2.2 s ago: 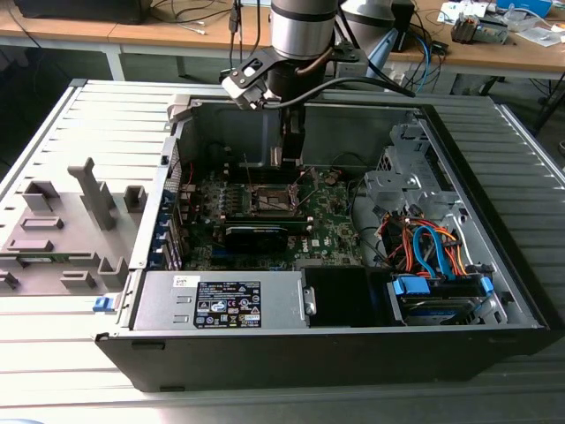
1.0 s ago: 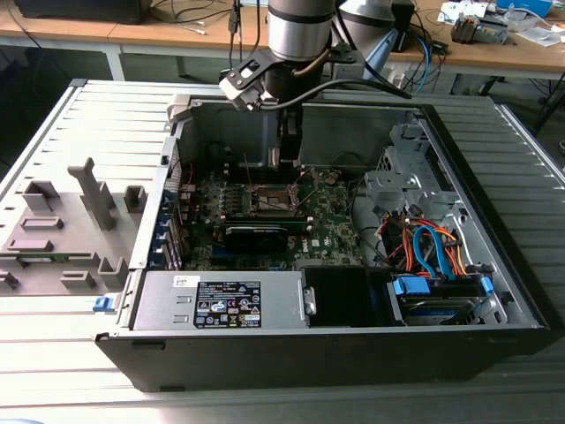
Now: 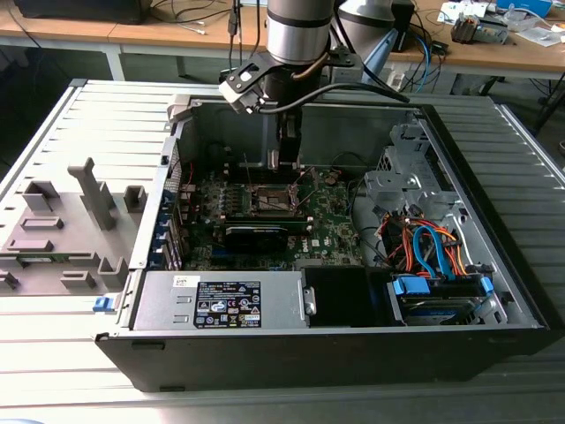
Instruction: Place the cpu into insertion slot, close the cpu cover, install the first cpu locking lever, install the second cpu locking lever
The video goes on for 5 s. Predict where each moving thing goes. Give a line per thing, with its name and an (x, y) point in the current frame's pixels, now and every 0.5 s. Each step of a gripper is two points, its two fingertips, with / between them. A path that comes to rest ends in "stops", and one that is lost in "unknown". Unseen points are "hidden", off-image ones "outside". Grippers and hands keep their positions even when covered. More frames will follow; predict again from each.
square silver CPU chip: (282, 160) (281, 162) (281, 164) (281, 166) (280, 167) (280, 169) (279, 170) (279, 171) (278, 173) stops
gripper: (285, 173)/(284, 155) (284, 175)/(284, 157) (284, 177)/(283, 159) (285, 179)/(282, 160) (284, 180)/(282, 162) (284, 181)/(281, 163) (283, 183)/(281, 165) (283, 184)/(281, 166) (282, 186)/(280, 168) stops

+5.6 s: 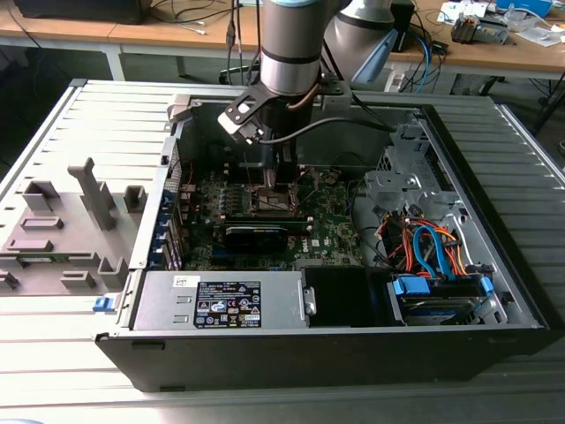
square silver CPU chip: (277, 178) (276, 181) (276, 184) (275, 186) (275, 189) (274, 191) (273, 193) stops
gripper: (281, 191)/(279, 173) (280, 194)/(278, 176) (280, 197)/(278, 179) (279, 199)/(277, 181) (278, 201)/(276, 183) (277, 203)/(275, 185) (276, 206)/(275, 188) (275, 209)/(273, 191) stops

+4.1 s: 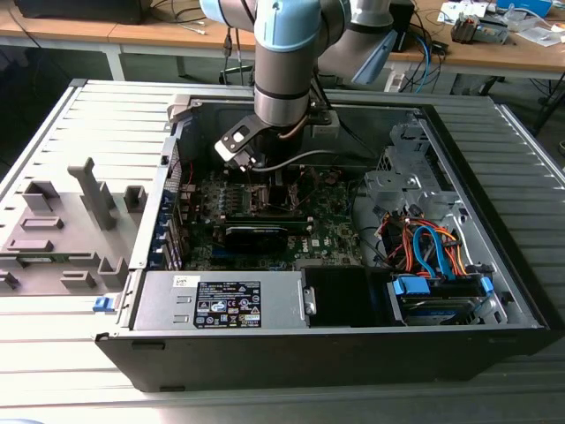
gripper: (275, 210)/(273, 192) (275, 210)/(273, 192) (275, 211)/(273, 191) (275, 211)/(273, 190) (275, 210)/(273, 189) (275, 209)/(273, 189) (275, 202)/(274, 182) (275, 192)/(275, 192) (275, 187)/(275, 187) (275, 185)/(275, 184) (276, 181)/(276, 181)

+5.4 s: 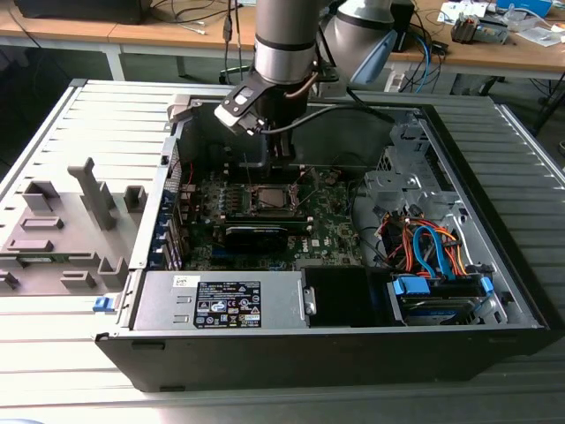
gripper: (276, 177)/(276, 177) (276, 171)/(276, 171) (277, 162)/(277, 162) (277, 162)/(277, 162) (277, 162)/(277, 162) (279, 164)/(279, 163) (287, 164)/(287, 164) (292, 165)/(292, 165) stops

